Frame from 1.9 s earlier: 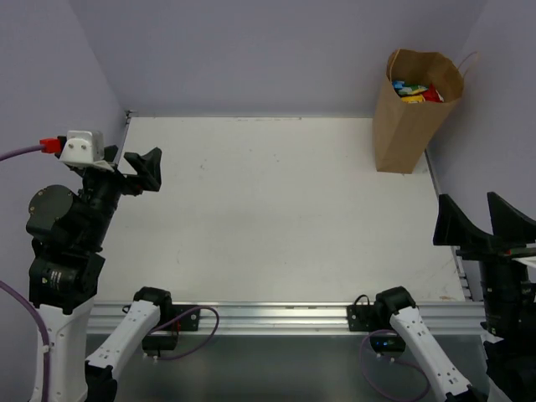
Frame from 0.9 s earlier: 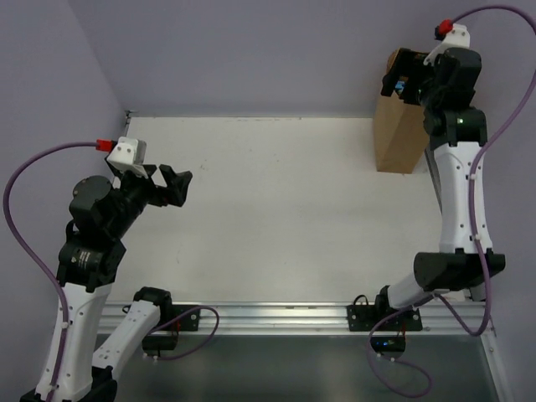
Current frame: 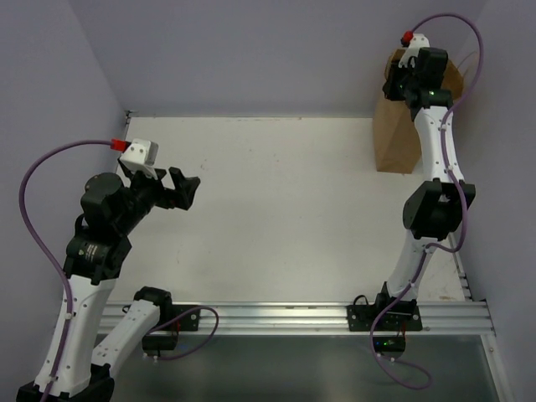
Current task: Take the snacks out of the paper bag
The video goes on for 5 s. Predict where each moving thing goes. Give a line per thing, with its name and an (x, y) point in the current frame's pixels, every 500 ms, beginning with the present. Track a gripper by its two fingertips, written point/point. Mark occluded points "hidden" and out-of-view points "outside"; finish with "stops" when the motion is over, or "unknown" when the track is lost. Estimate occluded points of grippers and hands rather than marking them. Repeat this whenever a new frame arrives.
brown paper bag: (414, 109) (366, 135) (327, 159) (313, 169) (313, 169) (313, 169) (321, 175) (328, 183) (330, 186) stops
small light blue snack packet: hidden (317, 131) (301, 148) (290, 161) (290, 161) (290, 161) (292, 179) (297, 189) hidden hidden hidden
yellow M&M's packet: hidden hidden (322, 171) (322, 171) (322, 171) (322, 171) (330, 184) (336, 193) (339, 198) stops
green and yellow candy pouch: hidden (325, 127) (310, 142) (299, 152) (299, 152) (299, 152) (302, 166) (309, 175) hidden hidden hidden
large green chips bag: hidden hidden hidden hidden hidden hidden (319, 203) (322, 209) (324, 213) stops
large red chips bag: hidden hidden (332, 157) (332, 157) (332, 157) (332, 157) (341, 165) (348, 174) (352, 178) stops
robot's left gripper: (167, 172)/(199, 180) (169, 169)/(200, 177) (173, 165)/(204, 172) (174, 169)/(204, 175) (176, 177)/(205, 184) (182, 175)/(211, 182) (205, 149)/(232, 157) (286, 155)/(317, 168) (311, 174)/(337, 185) (299, 184)/(324, 195) (304, 197)/(305, 198)
robot's right gripper: (384, 86)/(387, 86) (342, 123)/(342, 123) (300, 184)/(304, 180) (324, 159)/(353, 146) (347, 137)/(371, 131) (344, 136)/(348, 134) (353, 140)/(353, 140) (364, 152)/(364, 152) (364, 155)/(364, 155) stops

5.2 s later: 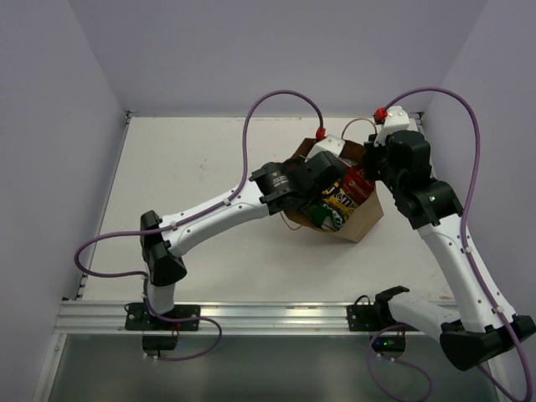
small light blue snack packet: hidden (251, 116) hidden (215, 193) hidden (215, 193) stops
robot's left gripper: (308, 187)/(308, 187) (209, 132)/(209, 132) (209, 190)/(212, 190) (221, 150)/(250, 156) (328, 181)/(346, 200) (332, 188)/(353, 205) (331, 186)/(352, 207) (319, 182)/(338, 197) (316, 185)/(337, 200) (321, 183)/(340, 192) (320, 193)/(345, 198)

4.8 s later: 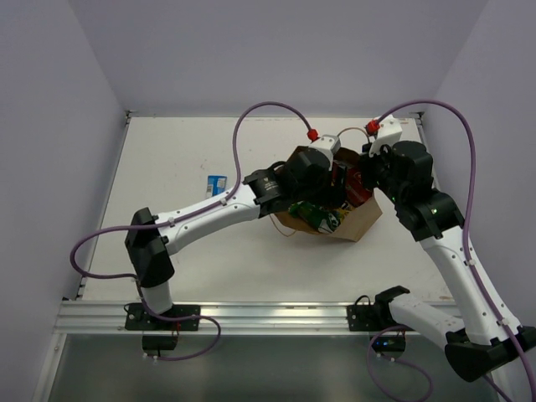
yellow M&M's packet: (335, 203) (334, 202) (324, 193) (272, 192) (248, 210) stops
green and yellow candy pouch: (305, 192) hidden (304, 190) (305, 188) (305, 189) (305, 190) (305, 192) (306, 195) (307, 193) (246, 141) (190, 173)
large green chips bag: (318, 216) (318, 215) (320, 213) (323, 213) (325, 214) (326, 216) (326, 216) (327, 218) (328, 218) stops
robot's left gripper: (323, 191)/(345, 196) (330, 194)/(335, 195) (321, 175)/(321, 175) (240, 147)/(240, 147) (246, 201)/(246, 201) (233, 172)/(261, 181) (295, 174)/(323, 192) (308, 188)/(331, 202) (312, 189)/(312, 189) (250, 140)/(250, 140) (184, 161)/(184, 161)

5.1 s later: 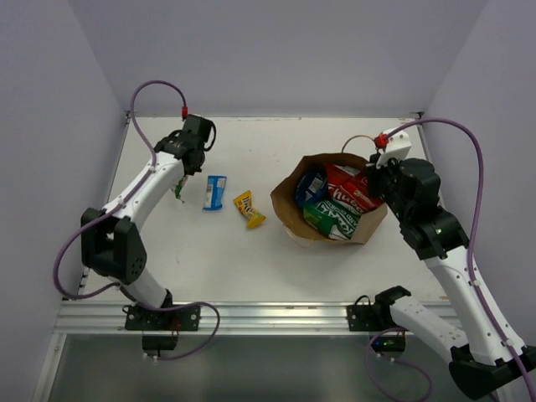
green and yellow candy pouch: (183, 179) (186, 197) stops
blue Burts crisp bag: (311, 188) (312, 190) (312, 190) hidden hidden hidden (309, 182) (282, 143) (242, 143) (278, 155) (253, 168)
large green chips bag: (331, 219) (332, 221) (332, 221) (333, 221) (334, 222) (333, 220) (340, 226) (339, 219) stops
robot's left gripper: (182, 167)/(182, 167) (183, 176)/(209, 178) (258, 155)/(283, 166) (320, 193)/(338, 207) (314, 190)/(330, 201) (323, 194)/(323, 194) (314, 175)/(314, 175) (262, 131)/(262, 131) (245, 122)/(245, 122) (252, 152)/(252, 152) (223, 156)/(248, 155)
robot's right gripper: (367, 168)/(367, 168) (367, 169)/(367, 169) (367, 169)/(367, 169) (367, 169)/(367, 169) (368, 169)/(368, 169) (368, 170)/(368, 170) (370, 169)/(370, 169) (376, 168)/(376, 168) stops

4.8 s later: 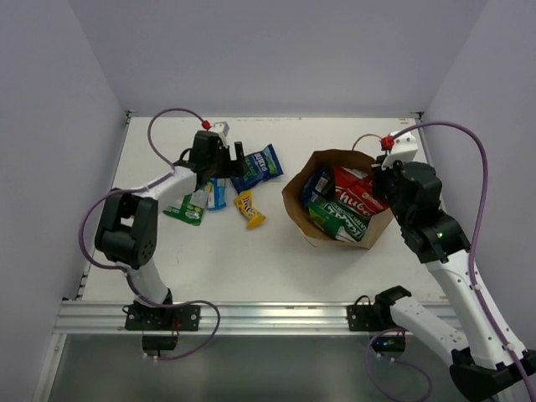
brown paper bag: (338, 198) (338, 197) (338, 198) (338, 203) (338, 205) (337, 205) (330, 205) (325, 209) (324, 212) (326, 205) (331, 201)
navy and white snack bag: (317, 187) (318, 186) (318, 184) hidden hidden hidden hidden hidden hidden (308, 184) (308, 177)
large green chips bag: (338, 220) (338, 220) (339, 222) (338, 222) (337, 224) (334, 224) (328, 223) (324, 226) (323, 229) (322, 223) (325, 219)
large red chips bag: (358, 192) (358, 191) (359, 192) (357, 196) (356, 198) (355, 198) (349, 197) (344, 198) (343, 201) (345, 195) (350, 191)
robot's left gripper: (225, 171)/(248, 169) (277, 152)/(306, 163) (325, 191)/(350, 206) (302, 193)/(324, 205) (305, 194)/(329, 206) (306, 190)/(328, 199) (302, 193)/(321, 199) (294, 191)/(314, 198) (296, 186)/(312, 193) (304, 187)/(304, 187) (310, 180)/(310, 180)
robot's right gripper: (375, 169)/(375, 169) (374, 169)/(374, 169) (373, 169)/(373, 169) (374, 172)/(374, 172) (370, 174)/(370, 174) (366, 176)/(366, 176) (361, 179)/(361, 179) (360, 179)/(360, 179) (353, 184)/(353, 184) (355, 181)/(355, 181) (369, 173)/(369, 173)

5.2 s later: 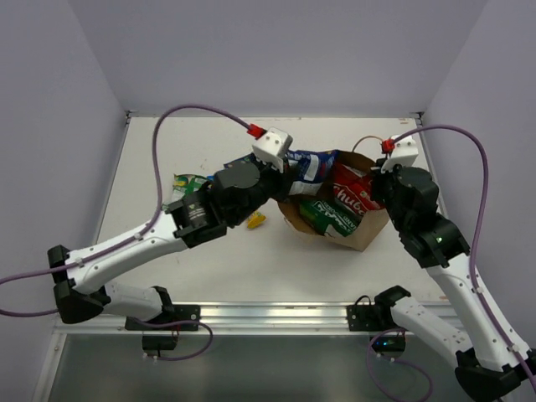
brown paper bag: (334, 200) (343, 194) (341, 195) (339, 196) (337, 201) (337, 208) (336, 213) (334, 216) (335, 212) (335, 201) (336, 196)
navy and white snack bag: (308, 171) (223, 131) (217, 139) (212, 148) stops
large green chips bag: (328, 218) (334, 205) (332, 208) (331, 211) (330, 217) (335, 227) (338, 237) (334, 239) (336, 233) (313, 196) (282, 157)
large red chips bag: (354, 190) (360, 186) (359, 187) (358, 188) (357, 192) (356, 198) (350, 201) (342, 199) (342, 196) stops
robot's left gripper: (298, 170)/(298, 170) (212, 136)/(212, 136) (199, 126)/(199, 126) (196, 145)/(209, 140) (183, 121)/(211, 115) (292, 183)/(317, 204) (318, 217)/(328, 249) (319, 226)/(322, 251) (325, 230)/(325, 230) (300, 188)/(300, 188) (207, 135)/(207, 135)
robot's right gripper: (375, 171)/(375, 171) (387, 170)/(387, 170) (383, 173)/(383, 173) (378, 173)/(378, 173) (378, 174)/(378, 174) (371, 173)/(371, 173) (362, 174)/(362, 174) (358, 176)/(358, 176) (358, 175)/(358, 175) (361, 173)/(361, 173) (370, 170)/(370, 170)

